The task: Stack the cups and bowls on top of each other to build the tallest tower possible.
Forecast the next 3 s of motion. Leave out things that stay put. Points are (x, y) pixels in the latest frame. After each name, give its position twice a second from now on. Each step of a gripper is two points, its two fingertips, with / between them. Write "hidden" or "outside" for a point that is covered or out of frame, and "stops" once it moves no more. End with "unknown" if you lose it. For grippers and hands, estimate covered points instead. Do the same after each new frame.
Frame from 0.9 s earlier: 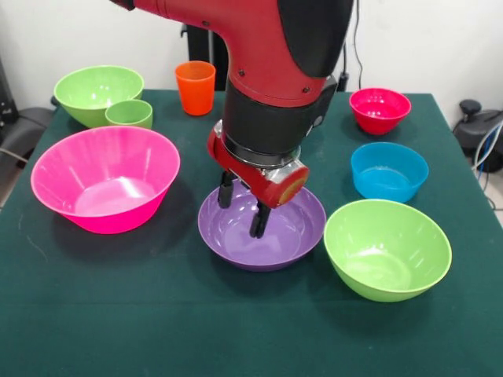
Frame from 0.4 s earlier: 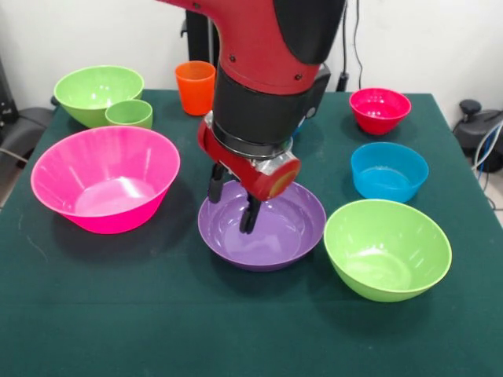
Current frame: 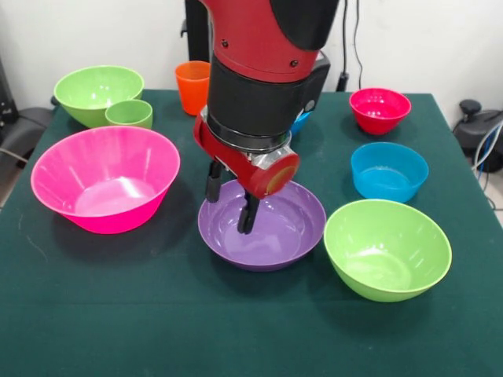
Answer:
gripper: (236, 226)/(213, 202) (245, 236)/(222, 213) (239, 266)/(216, 243) (235, 300)/(213, 277) (245, 308)/(223, 285) (267, 285)/(244, 263) (268, 274)/(244, 250)

